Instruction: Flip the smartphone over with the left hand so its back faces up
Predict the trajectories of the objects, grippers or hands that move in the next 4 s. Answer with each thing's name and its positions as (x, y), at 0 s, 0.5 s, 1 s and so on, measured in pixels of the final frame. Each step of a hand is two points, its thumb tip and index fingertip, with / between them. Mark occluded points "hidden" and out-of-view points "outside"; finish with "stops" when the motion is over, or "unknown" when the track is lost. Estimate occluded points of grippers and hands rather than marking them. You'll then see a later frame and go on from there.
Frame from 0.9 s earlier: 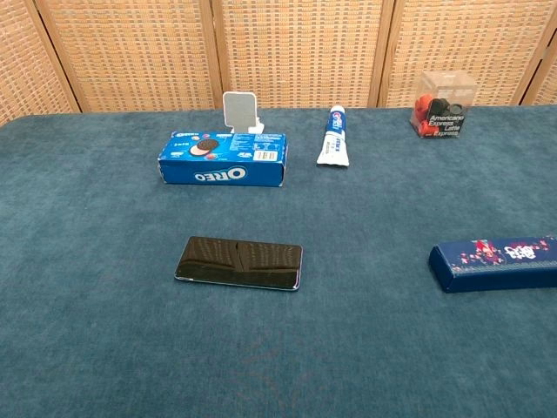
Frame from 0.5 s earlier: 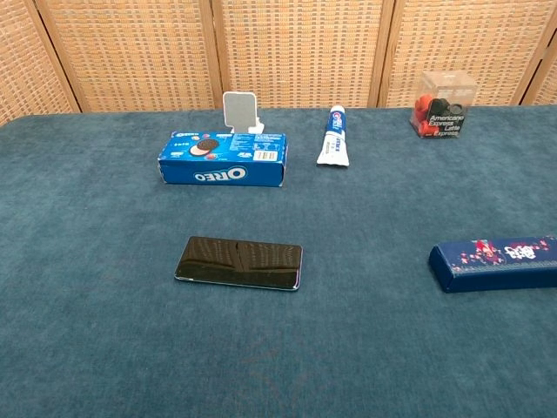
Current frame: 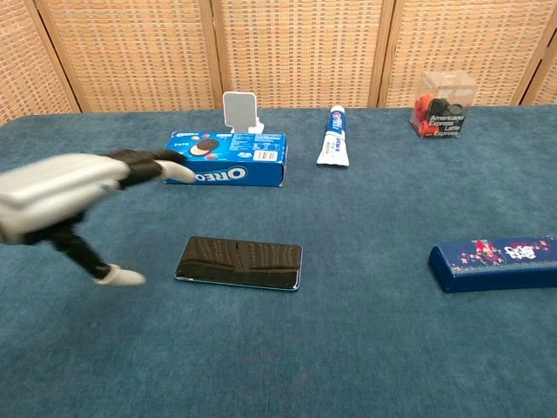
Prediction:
light blue smartphone: (240, 263) (240, 263) (240, 263) (241, 259) (243, 239) (253, 222) (259, 217) stops
left robot hand: (144, 280)/(193, 179) (194, 284)/(232, 214) (228, 289)/(259, 238) (236, 282)/(266, 242) (240, 244)/(264, 230) (259, 212)/(285, 198) (278, 201)/(308, 142) (244, 173)/(270, 84) outside

